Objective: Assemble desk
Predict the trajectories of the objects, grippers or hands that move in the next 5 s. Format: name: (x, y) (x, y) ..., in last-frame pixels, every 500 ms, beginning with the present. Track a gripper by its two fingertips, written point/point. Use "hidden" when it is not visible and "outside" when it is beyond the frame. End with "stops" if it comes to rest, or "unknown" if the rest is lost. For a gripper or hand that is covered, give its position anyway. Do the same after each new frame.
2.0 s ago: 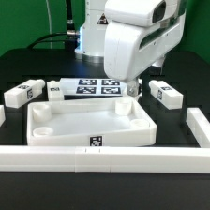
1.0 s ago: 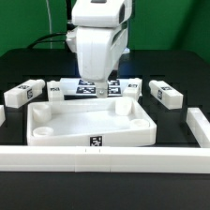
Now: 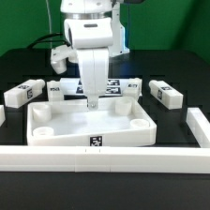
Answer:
white square tabletop: (90, 122) (90, 122) (85, 123) (88, 124) (100, 126) (114, 128) (133, 131) (135, 131) stops
gripper: (92, 106)/(88, 94) (95, 116)/(92, 102) (94, 112)/(93, 106) (93, 110)/(93, 108) (104, 111)/(104, 109) (124, 115)/(124, 114) (141, 118)/(141, 116) (143, 121)/(142, 113) (143, 122)/(141, 107) (153, 92)/(158, 81) (153, 90)/(162, 80)

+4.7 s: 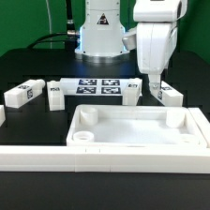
white table leg: (166, 94) (166, 94) (166, 94) (166, 94) (166, 94) (166, 94) (166, 94) (166, 94) (167, 94) (167, 93) (168, 83)
gripper: (155, 90)/(161, 79) (153, 89)/(169, 80) (155, 90)/(183, 83) (162, 91)/(191, 85) (161, 89)/(189, 84) (158, 85)/(187, 81) (158, 87)/(186, 82) (160, 96)/(188, 90) (158, 100)/(186, 94) (166, 98)/(178, 96) (168, 84)/(181, 81)

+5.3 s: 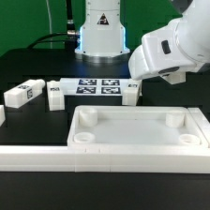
white table leg: (169, 70) (169, 61) (170, 50) (171, 56) (173, 61) (175, 63) (184, 66) (185, 70) (193, 84) (195, 90) (195, 97)
gripper: (166, 73)/(180, 70) (166, 65)/(180, 62) (164, 51)/(180, 48) (167, 45)/(184, 42) (164, 48)/(182, 45) (166, 43)/(185, 41) (173, 47)/(192, 44) (178, 50)/(198, 48) (182, 62)/(201, 60) (186, 67)/(205, 66) (186, 76)/(205, 74)

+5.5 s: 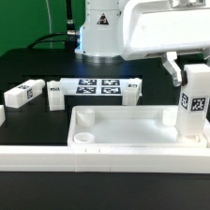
white square tabletop: (134, 131) (138, 132) stops
white table leg: (194, 104) (197, 106) (201, 107) (201, 107) (201, 107) (201, 107) (201, 107) (201, 107) (200, 106) (199, 106) (197, 106)
gripper: (185, 84)/(204, 82) (188, 86)/(207, 84) (179, 87)/outside (178, 74)/outside (178, 70)/outside (187, 74)/outside (186, 77)/outside (183, 81)/outside (187, 83)/outside (191, 82)/(208, 80) (189, 81)/outside

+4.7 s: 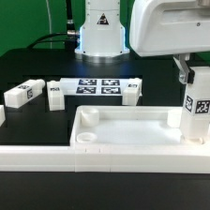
white table leg: (199, 106) (197, 106) (197, 106) (197, 106) (198, 106) (198, 106) (198, 106) (198, 106) (196, 105) (195, 105) (194, 105)
gripper: (191, 82)/(208, 80) (190, 81)/outside (193, 80)/outside (188, 79)/outside (182, 80)/outside (182, 84)/outside (188, 89)/outside (196, 86)/outside (194, 86)/(208, 82) (187, 86)/(208, 85) (185, 84)/(206, 87)

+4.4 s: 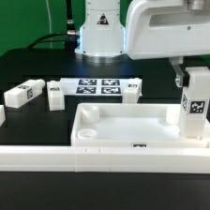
white square tabletop: (138, 128) (138, 129) (138, 129) (138, 129) (138, 129) (138, 129) (137, 129) (134, 130) (135, 130) (138, 131) (138, 131)
gripper: (188, 86)/(208, 84) (185, 85)/(206, 86) (179, 83)/outside (172, 85)/outside (178, 89)/outside (184, 92)/outside (187, 93)/(202, 82) (190, 90)/(199, 85) (185, 90)/(202, 87) (185, 90)/(205, 88) (184, 89)/(205, 90)

